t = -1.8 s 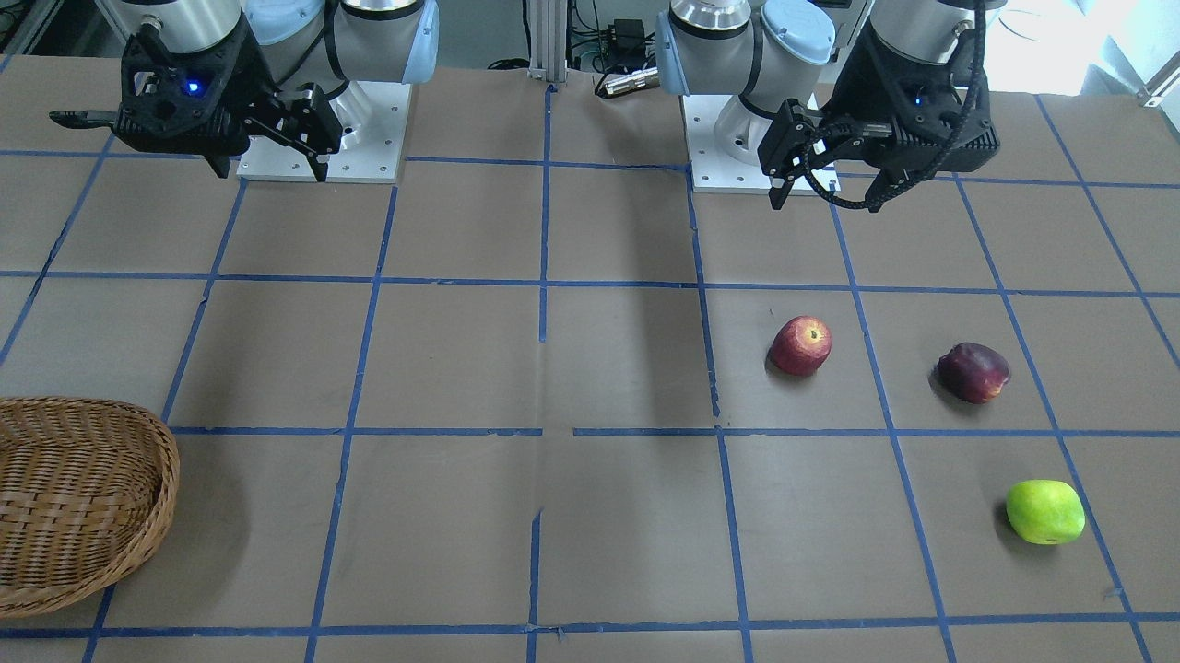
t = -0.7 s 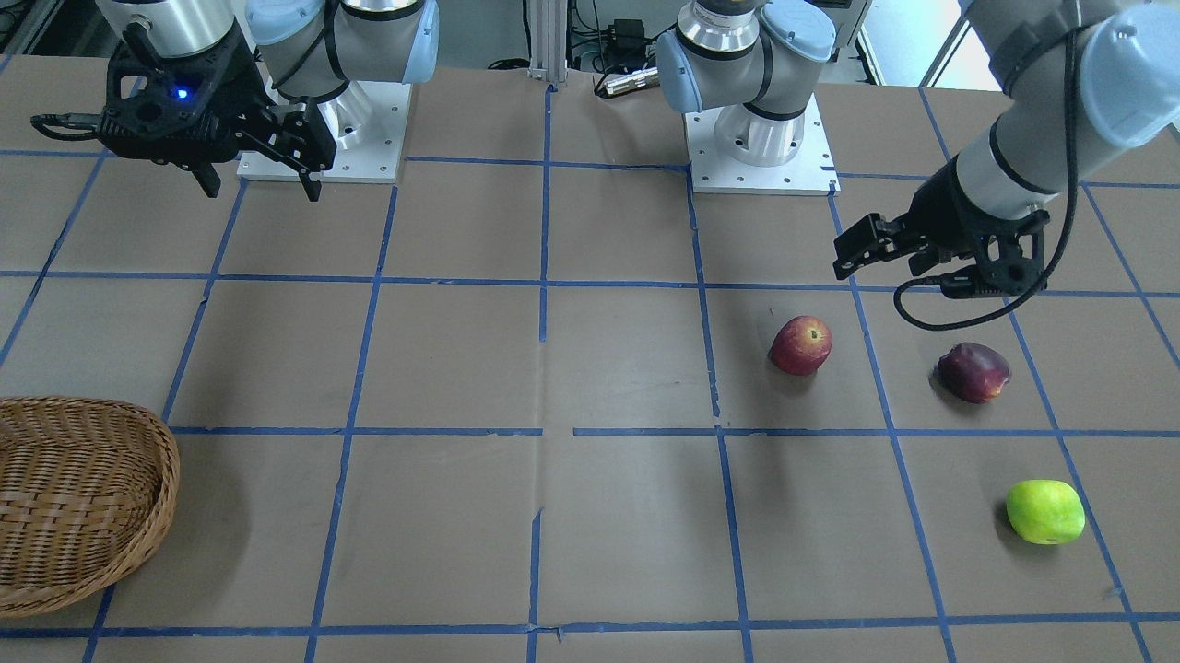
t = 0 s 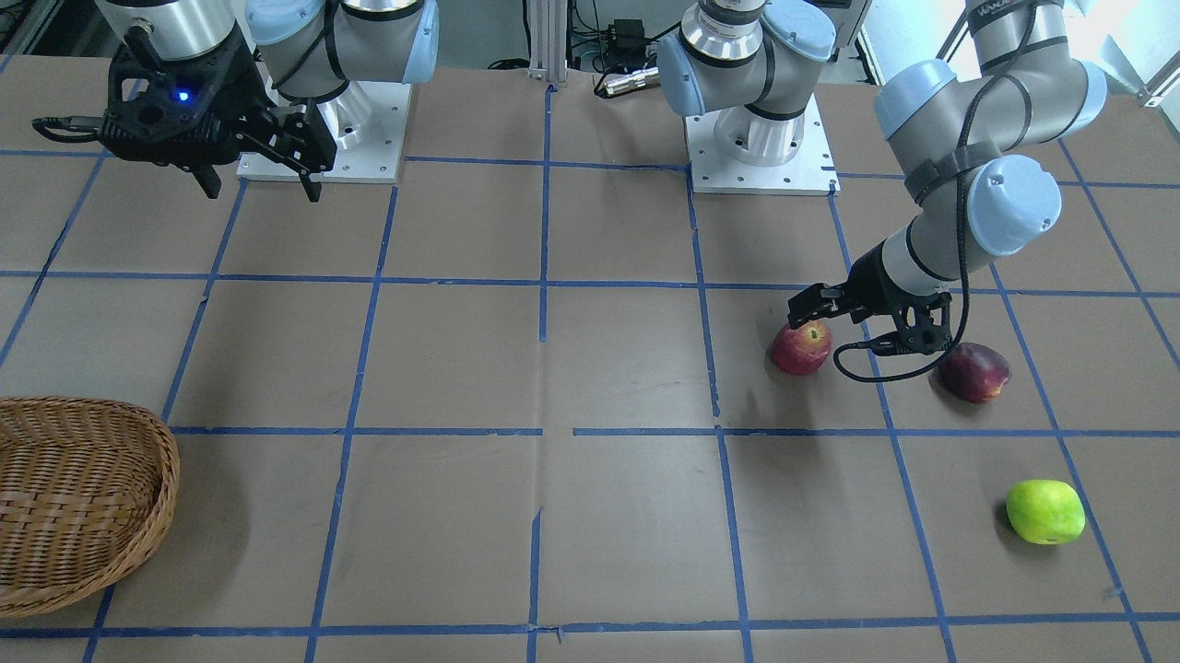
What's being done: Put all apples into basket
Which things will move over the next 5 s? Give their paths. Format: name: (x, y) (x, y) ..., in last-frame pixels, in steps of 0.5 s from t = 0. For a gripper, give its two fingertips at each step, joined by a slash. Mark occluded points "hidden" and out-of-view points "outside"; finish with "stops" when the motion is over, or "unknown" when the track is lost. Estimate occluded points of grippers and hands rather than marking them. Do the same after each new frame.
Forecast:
red apple: (800, 344) (801, 347) (791, 352) (680, 377) (610, 403) (585, 429) (561, 456) stops
robot's left gripper: (847, 318)/(791, 324) (825, 330)/(772, 335) (821, 341)/(777, 346) (719, 358)/(670, 368) (593, 395)/(545, 409) (572, 416)/(516, 435) (600, 431)/(539, 448) (800, 444)/(732, 449) (1008, 382)/(939, 386) (1066, 345)/(1005, 347) (1028, 337)/(978, 345)
robot's right gripper: (315, 198)/(223, 195) (315, 197)/(223, 194) (315, 197)/(224, 194) (315, 197)/(223, 194) (315, 198)/(224, 194) (317, 203)/(225, 200) (323, 250)/(232, 247) (407, 330)/(319, 324) (517, 396)/(437, 379) (564, 445)/(493, 424) (587, 454)/(518, 435)

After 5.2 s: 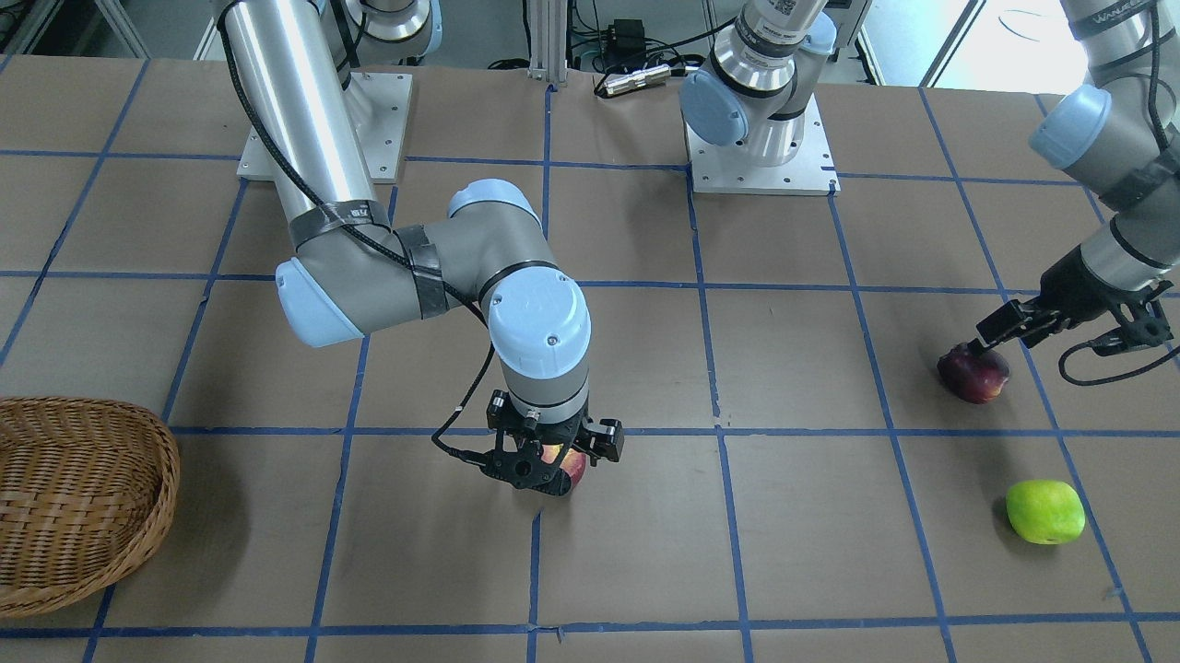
red apple: (557, 464) (551, 463) (545, 461) (484, 456) (326, 446) hidden hidden hidden hidden hidden hidden
dark purple apple: (972, 372) (974, 371) (976, 371) (958, 371) (878, 378) (743, 398) (608, 417) (547, 447) (565, 488) (582, 529) (586, 538)
robot's left gripper: (1020, 344)/(972, 353) (1003, 357)/(962, 373) (997, 364)/(957, 382) (1003, 373)/(963, 388) (892, 385)/(844, 400) (689, 410)/(631, 422) (587, 418)/(528, 426) (571, 426)/(503, 434) (585, 435)/(513, 436) (711, 436)/(632, 435) (919, 393)/(838, 389)
robot's right gripper: (592, 456)/(524, 437) (594, 459)/(530, 441) (590, 459)/(539, 446) (535, 451)/(479, 433) (328, 440)/(264, 419) (104, 444)/(31, 435) outside outside outside (8, 449)/outside (200, 448)/(104, 448)

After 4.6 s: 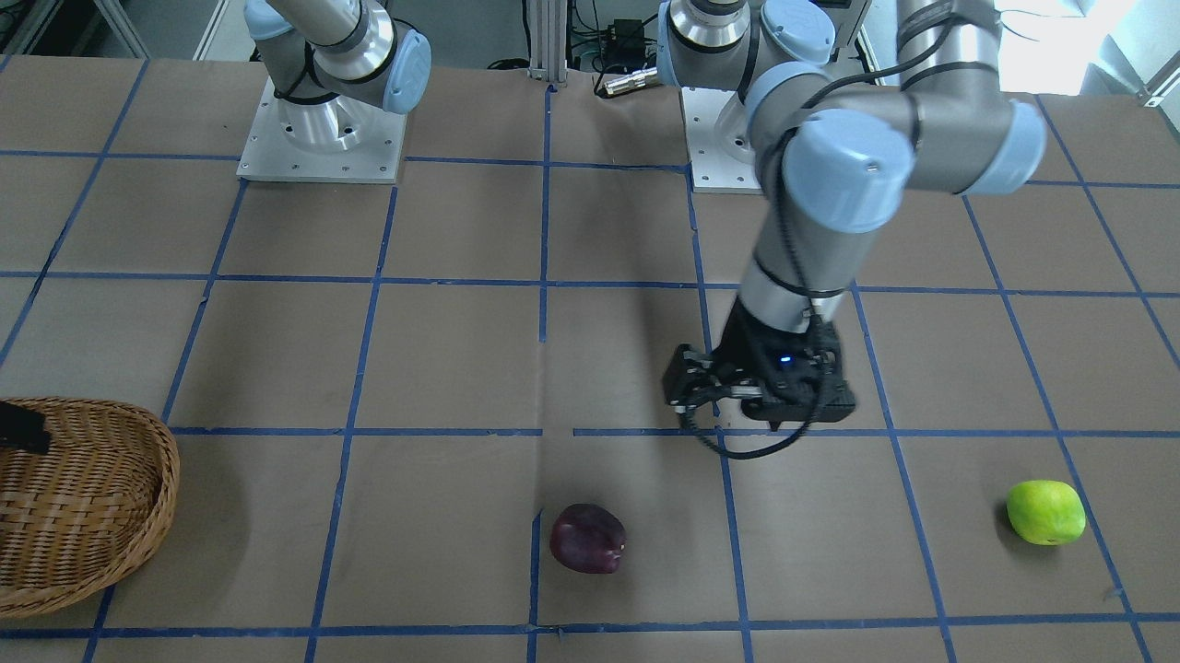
dark purple apple: (586, 538) (586, 538) (587, 538) (594, 536) (598, 536) (600, 537) (601, 538) (601, 538) (571, 533) (496, 522) (392, 508)
green apple: (1044, 512) (1044, 512) (1044, 512) (1044, 512) (1044, 512) (1044, 512) (1044, 512) (1044, 512) (1027, 498) (985, 462) (914, 432)
robot's left gripper: (760, 426)/(679, 425) (963, 388)/(883, 383) (1079, 401)/(1002, 386) (1136, 449)/(1060, 434) (1135, 476)/(1065, 461) (1101, 491)/(1037, 474) (1092, 500)/(1032, 488) (1091, 512)/(1033, 504) (1072, 521)/(1017, 513) (1068, 506)/(1012, 495) (934, 440)/(877, 429)
robot's right gripper: (39, 446)/outside (254, 449)/(159, 447) (430, 462)/(344, 464) (524, 463)/(446, 483) (581, 453)/(517, 497) (623, 454)/(569, 504) (626, 470)/(578, 526) (622, 495)/(574, 550) (619, 496)/(576, 547) (603, 484)/(560, 530) (389, 474)/(320, 511)

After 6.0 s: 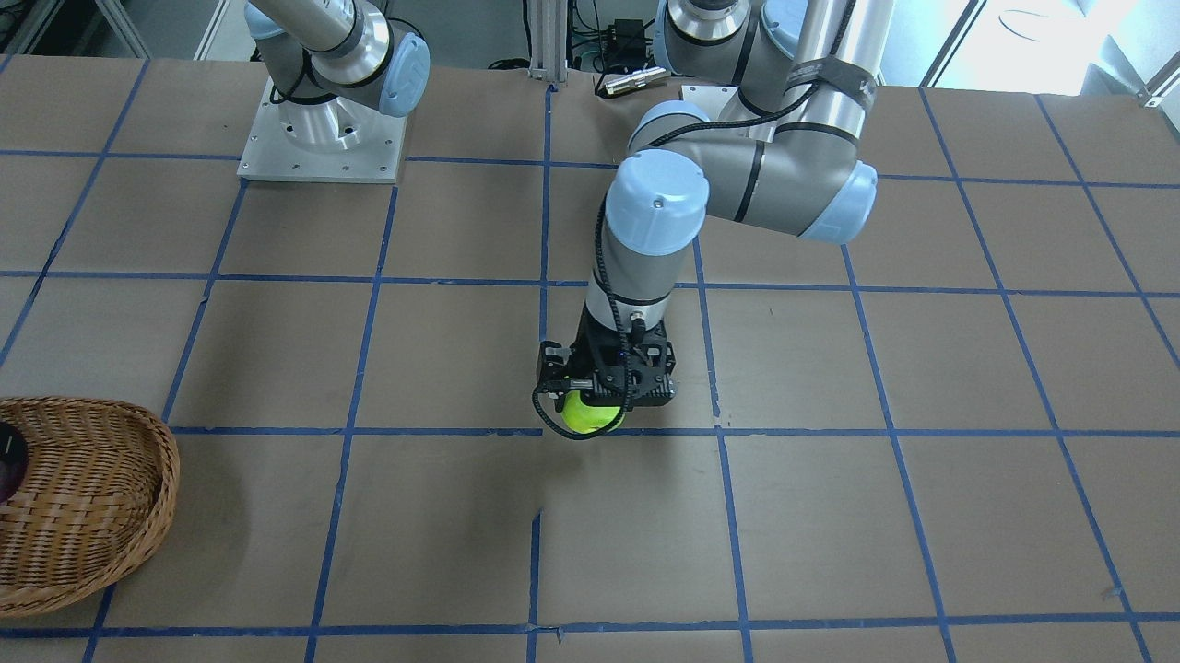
dark purple apple: (0, 462) (1, 483) (3, 497) (15, 455) hidden (15, 455) stops
green apple: (590, 405) (571, 414) (554, 422) (560, 420) (560, 420) (560, 420) (560, 420) (560, 420) (560, 420) (559, 423) (484, 433)
robot's left gripper: (625, 406)/(563, 407) (595, 412)/(535, 415) (585, 415)/(517, 419) (669, 390)/(594, 396) (791, 239)/(705, 246) (881, 186)/(794, 191) (903, 179)/(818, 184) (902, 178)/(817, 183) (897, 174)/(812, 179) (896, 174)/(811, 179) (884, 174)/(800, 177)
robot's right gripper: (16, 456)/outside (1, 482)/outside (19, 493)/outside (15, 484)/outside (152, 477)/(62, 482) (401, 435)/(316, 434) (533, 401)/(458, 404) (580, 408)/(509, 415) (597, 412)/(529, 420) (593, 416)/(528, 424) (585, 425)/(525, 432)

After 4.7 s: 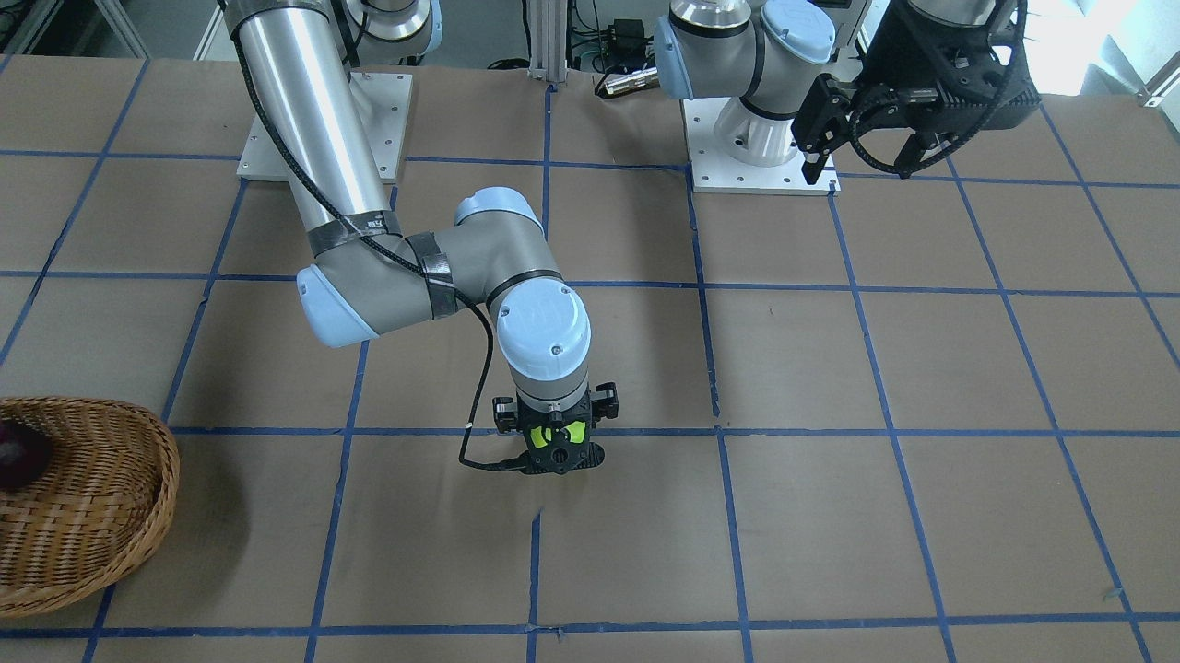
green apple: (559, 425) (410, 440) (262, 454) (105, 475) (78, 484) (78, 479) (81, 473) stops
robot's left gripper: (893, 175)/(809, 180) (882, 175)/(799, 177) (880, 170)/(796, 171) (879, 160)/(795, 161) (878, 153)/(795, 154) (882, 146)/(799, 150) (880, 155)/(797, 159) (887, 184)/(806, 188) (892, 210)/(810, 213) (887, 201)/(806, 204) (894, 195)/(813, 199)
robot's right gripper: (590, 420)/(529, 428) (557, 425)/(492, 430) (330, 455)/(255, 446) (155, 478)/(75, 474) (117, 489)/(40, 490) (112, 482)/(35, 485) (92, 450)/(6, 452) (107, 326)/(16, 328) (196, 233)/(105, 234) (297, 220)/(205, 215) (307, 212)/(215, 203)

